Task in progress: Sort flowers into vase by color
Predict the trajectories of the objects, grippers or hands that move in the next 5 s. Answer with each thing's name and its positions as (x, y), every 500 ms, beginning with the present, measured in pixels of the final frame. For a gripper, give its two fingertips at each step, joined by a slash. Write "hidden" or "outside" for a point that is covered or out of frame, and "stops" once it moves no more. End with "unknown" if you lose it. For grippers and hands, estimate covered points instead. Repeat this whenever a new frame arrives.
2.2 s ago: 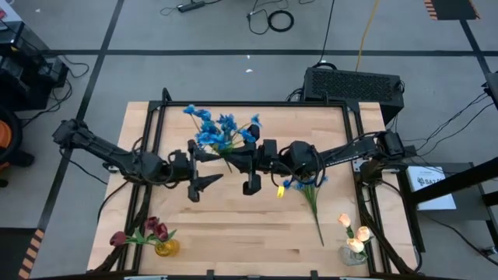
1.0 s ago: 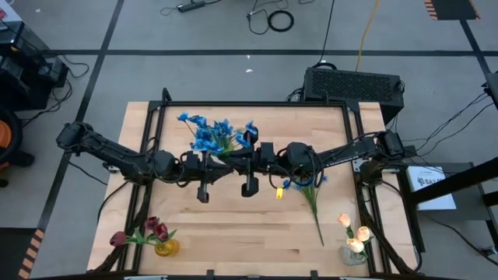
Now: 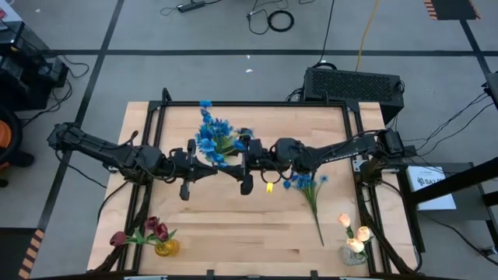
blue flower bunch: (221, 138) (224, 141) (227, 143) (232, 141) (244, 132) (248, 105) (252, 78) (244, 88) (240, 94) (234, 98) (233, 100)
robot's left gripper: (218, 171)/(218, 171) (219, 174)/(219, 175) (221, 172)/(221, 173) (219, 171)/(219, 176) (205, 166)/(203, 180) (201, 162)/(198, 176) (196, 155)/(195, 170) (196, 155)/(195, 169) (196, 154)/(195, 169) (196, 149)/(197, 163) (195, 147)/(196, 161)
robot's right gripper: (215, 166)/(215, 153) (215, 170)/(214, 155) (214, 164)/(214, 157) (215, 157)/(215, 157) (231, 137)/(231, 137) (243, 88)/(243, 88) (239, 92)/(239, 92) (230, 104)/(230, 104) (227, 110)/(228, 110) (223, 113)/(223, 113) (223, 115)/(223, 115)

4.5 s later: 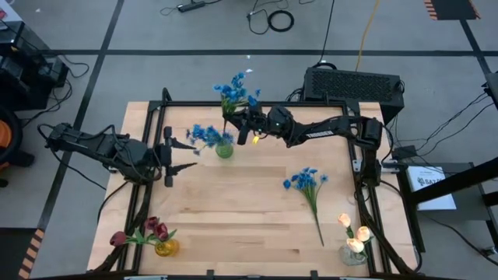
blue flower bunch: (234, 98) (233, 100) (232, 103) (231, 107) (230, 115) (228, 117) stops
robot's left gripper: (196, 149)/(197, 163) (195, 147)/(196, 161) (196, 147)/(196, 161) (196, 146)/(196, 161) (193, 139)/(196, 153) (193, 138)/(196, 153) (193, 139)/(196, 153) (193, 139)/(196, 153) (193, 140)/(195, 154) (193, 140)/(195, 154) (194, 146)/(196, 160)
robot's right gripper: (223, 113)/(223, 113) (223, 115)/(223, 115) (223, 118)/(223, 118) (222, 122)/(224, 117) (221, 127)/(224, 118) (222, 123)/(226, 112) (223, 125)/(227, 111) (226, 114)/(231, 100) (268, 139)/(279, 125) (281, 167)/(292, 156) (295, 183)/(309, 175)

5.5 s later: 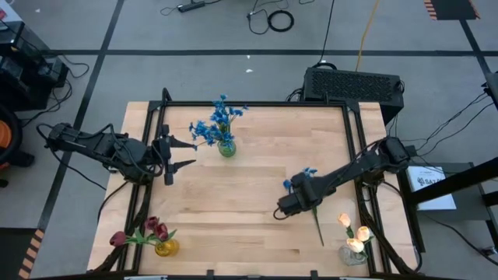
blue flower bunch: (308, 194) (308, 194) (307, 195) (299, 198) (278, 181) (259, 138) (260, 109) (254, 117) (250, 119) (246, 121) (243, 122)
robot's left gripper: (194, 146)/(196, 160) (194, 146)/(196, 160) (194, 146)/(196, 160) (194, 146)/(196, 160) (195, 145)/(196, 160) (202, 163)/(200, 178) (224, 163)/(222, 177) (221, 138)/(224, 150) stops
robot's right gripper: (301, 200)/(317, 192) (302, 205)/(317, 198) (304, 205)/(316, 199) (307, 203)/(309, 202) (287, 189)/(287, 189) (258, 143)/(258, 143) (252, 117)/(252, 117) (245, 121)/(245, 121) (237, 122)/(237, 122) (231, 122)/(231, 122) (231, 123)/(231, 123)

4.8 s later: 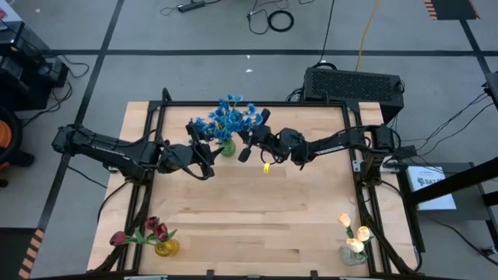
blue flower bunch: (227, 119) (229, 119) (233, 120) (236, 121) (235, 121) (234, 120) (234, 120) (236, 120) (242, 120) stops
blue flower bunch: (244, 122) (242, 122) (240, 122) (239, 124) (237, 126) (239, 128) (239, 128) (240, 128) (240, 130) (241, 131) (253, 135)
blue flower bunch: (212, 131) (213, 131) (216, 131) (219, 130) (220, 129) (220, 129) (220, 129) (221, 129) (223, 127) (223, 127) (226, 131)
green glass vase: (227, 148) (228, 147) (232, 148) (234, 148) (234, 148) (234, 148) (234, 148) (235, 148) (237, 146) (237, 146) (240, 148)
robot's left gripper: (220, 134)/(224, 147) (220, 134)/(224, 147) (218, 134)/(223, 147) (207, 129)/(213, 142) (210, 128)/(215, 141) (210, 128)/(215, 141) (209, 129)/(214, 142) (209, 130)/(214, 143) (209, 130)/(214, 143) (208, 130)/(213, 143) (196, 129)/(201, 143)
robot's right gripper: (231, 123)/(231, 123) (230, 124)/(230, 124) (230, 125)/(230, 125) (231, 128)/(231, 127) (231, 133)/(233, 130) (233, 137)/(236, 132) (233, 138)/(236, 130) (236, 136)/(236, 135) (235, 140)/(238, 133) (246, 149)/(251, 134) (251, 152)/(256, 138)

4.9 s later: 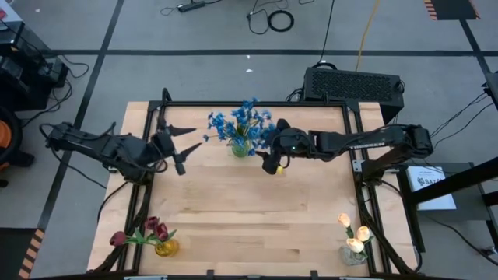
robot's left gripper: (197, 129)/(202, 142) (196, 130)/(201, 144) (196, 132)/(201, 146) (191, 138)/(194, 151) (188, 158)/(188, 159) (184, 162)/(184, 163) (190, 171)/(190, 172) (191, 180)/(191, 180) (192, 179)/(192, 179) (195, 172)/(195, 172) (195, 171)/(195, 171)
robot's right gripper: (253, 151)/(259, 138) (254, 157)/(260, 143) (262, 161)/(268, 146) (275, 159)/(276, 149) (277, 158)/(277, 158) (285, 170)/(285, 170) (297, 172)/(297, 172) (299, 179)/(299, 179) (301, 176)/(301, 176) (307, 174)/(307, 174) (315, 170)/(315, 170)

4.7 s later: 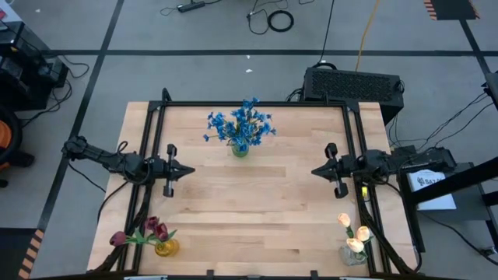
robot's left gripper: (195, 171)/(195, 171) (195, 171)/(195, 171) (195, 166)/(195, 167) (197, 161)/(197, 161) stops

